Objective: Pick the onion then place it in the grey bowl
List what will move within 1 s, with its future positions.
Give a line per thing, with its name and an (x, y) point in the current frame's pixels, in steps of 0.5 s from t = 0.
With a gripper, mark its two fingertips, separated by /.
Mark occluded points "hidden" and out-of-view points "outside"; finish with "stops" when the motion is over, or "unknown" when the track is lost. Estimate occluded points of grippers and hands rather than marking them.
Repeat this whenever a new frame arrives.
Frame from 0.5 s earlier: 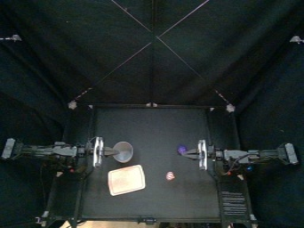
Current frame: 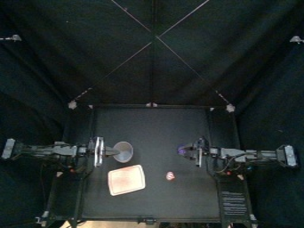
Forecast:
right gripper: (179, 154)/(180, 148) (175, 165)/(177, 152) (170, 175)/(172, 164)

